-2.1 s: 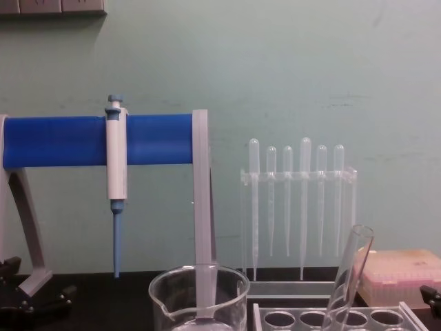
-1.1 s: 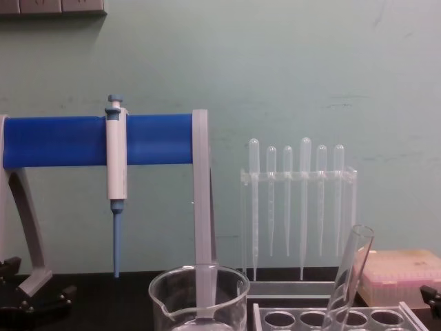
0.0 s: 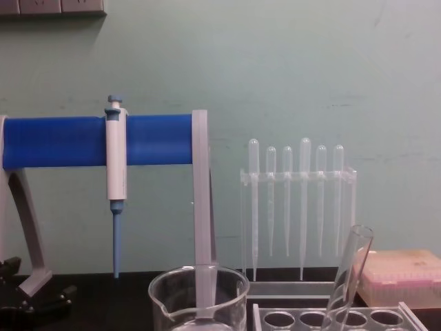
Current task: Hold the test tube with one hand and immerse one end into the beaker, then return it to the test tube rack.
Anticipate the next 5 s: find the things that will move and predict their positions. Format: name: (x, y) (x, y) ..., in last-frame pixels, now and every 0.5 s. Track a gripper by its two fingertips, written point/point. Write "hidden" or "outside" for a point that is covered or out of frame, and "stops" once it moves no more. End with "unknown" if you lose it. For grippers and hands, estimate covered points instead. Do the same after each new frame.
glass test tube: (341, 299) (341, 299) (341, 299) (341, 298) (340, 298) (339, 298) (338, 268) (337, 231) (336, 193) stops
robot's right gripper: outside (414, 311)/(430, 267) (357, 301)/(380, 262) (327, 280)/(356, 246) (329, 276)/(352, 249) (339, 267)/(348, 256) (339, 259)/(345, 250) (332, 165)/(337, 158) (336, 130)/(341, 125) stops

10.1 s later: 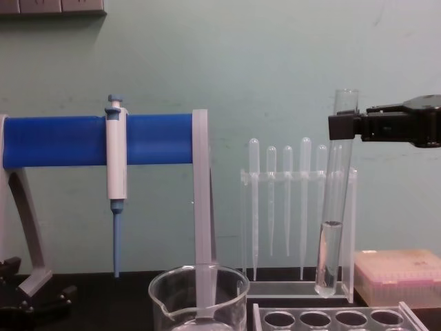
glass test tube: (336, 193) (335, 191) (321, 174) (286, 153) (232, 166) (216, 212) (213, 248) (210, 268) (210, 281) (210, 291) (210, 294)
robot's right gripper: (336, 131)/(341, 126) (336, 131)/(341, 126) (334, 128)/(338, 123) (290, 81)/(295, 78) (219, 93)/(228, 91) (211, 147)/(220, 143) (206, 194)/(215, 188) (203, 212)/(212, 205) (203, 234)/(212, 226) (203, 244)/(212, 236) (203, 248)/(212, 239)

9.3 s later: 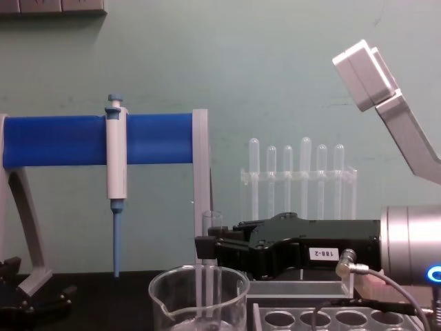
glass test tube: (210, 294) (210, 294) (210, 294) (210, 294) (210, 294) (210, 294) (210, 287) (208, 252) (217, 193) (252, 141) (320, 161)
robot's right gripper: (203, 247)/(212, 239) (203, 247)/(212, 239) (203, 247)/(212, 239) (203, 247)/(212, 239) (203, 247)/(212, 239) (203, 247)/(212, 239) (203, 247)/(212, 239) (202, 203)/(211, 196) (207, 130)/(217, 125) (249, 79)/(258, 75) (321, 100)/(328, 96)

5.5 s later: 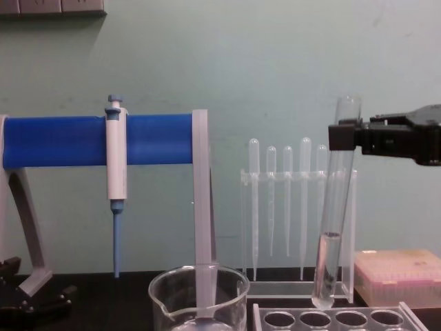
glass test tube: (336, 202) (342, 232) (340, 247) (339, 259) (338, 278) (336, 290) (341, 295) (342, 298) stops
robot's right gripper: (336, 141)/(342, 135) (342, 177)/(348, 169) (341, 192)/(347, 185) (338, 205)/(344, 197) (336, 231)/(343, 222) (334, 248)/(340, 238) (333, 250)/(339, 241) (325, 254)/(342, 230) (343, 124)/(383, 118) (379, 147)/(437, 142) (375, 196)/(432, 188)

